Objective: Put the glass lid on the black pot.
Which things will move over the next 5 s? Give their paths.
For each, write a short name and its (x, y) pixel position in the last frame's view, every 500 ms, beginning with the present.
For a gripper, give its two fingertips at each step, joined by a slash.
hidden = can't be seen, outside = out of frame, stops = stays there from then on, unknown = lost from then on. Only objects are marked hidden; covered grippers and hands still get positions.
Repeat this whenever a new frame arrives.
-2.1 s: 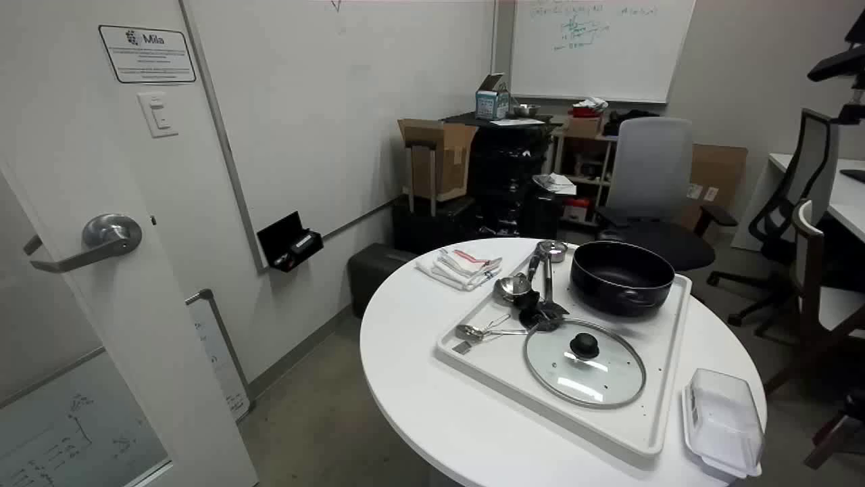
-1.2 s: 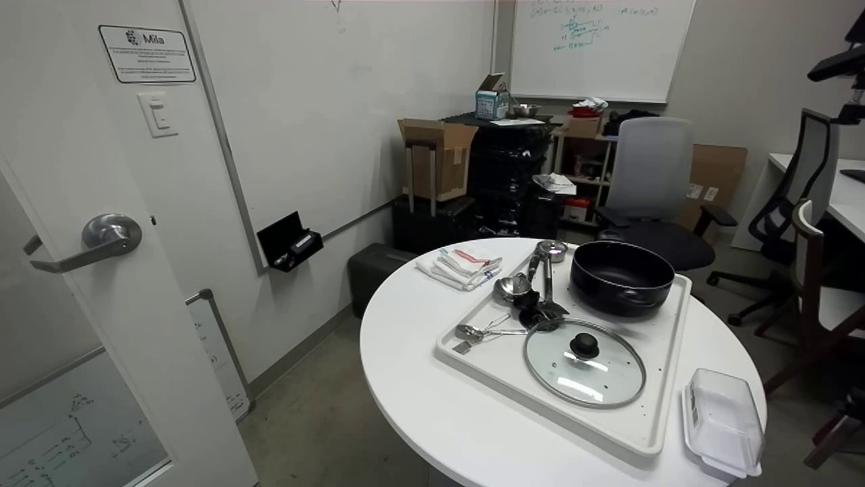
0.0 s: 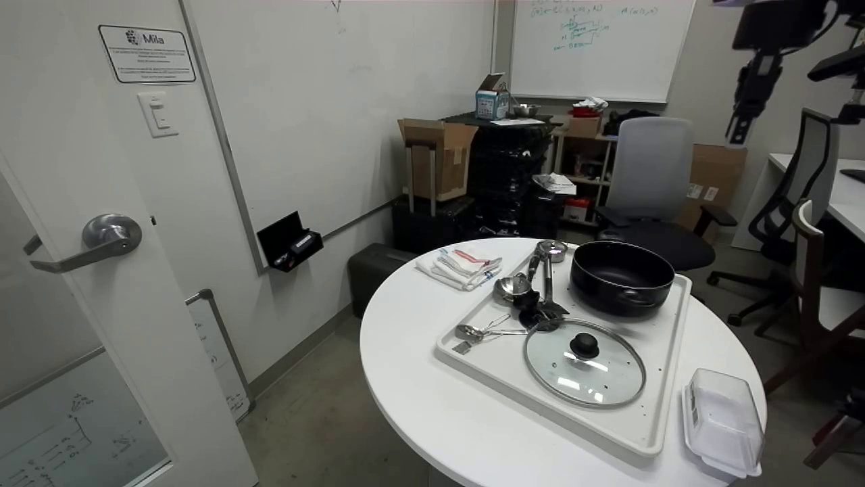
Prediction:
gripper: (733, 137)/(733, 147) (663, 186)/(656, 199) (623, 224)/(614, 240) (602, 254)/(592, 272) (588, 281)/(579, 301) (583, 294)/(575, 316) (585, 304)/(578, 327) (588, 321)/(581, 345) (590, 331)/(581, 358) stops

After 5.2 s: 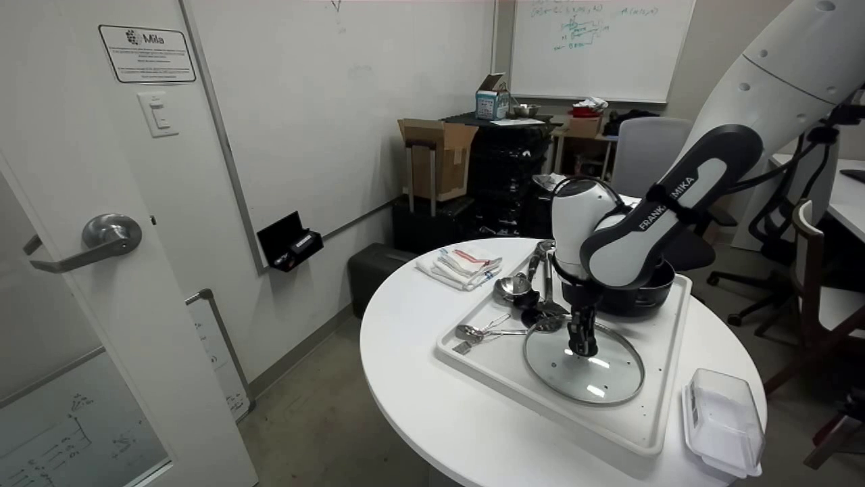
glass lid with black knob: (582, 361) (590, 369) (596, 360) (612, 336) (628, 313) (640, 291) (640, 278) (639, 264) (637, 255) stops
gripper: (587, 337)/(582, 351) (593, 345)/(589, 361) (599, 336)/(596, 352) (608, 311)/(604, 325) (629, 286)/(623, 298) (651, 269)/(642, 277) (663, 251)/(652, 256) (657, 241)/(644, 246) (646, 239)/(631, 243) (644, 242)/(628, 247) (643, 244)/(626, 248)

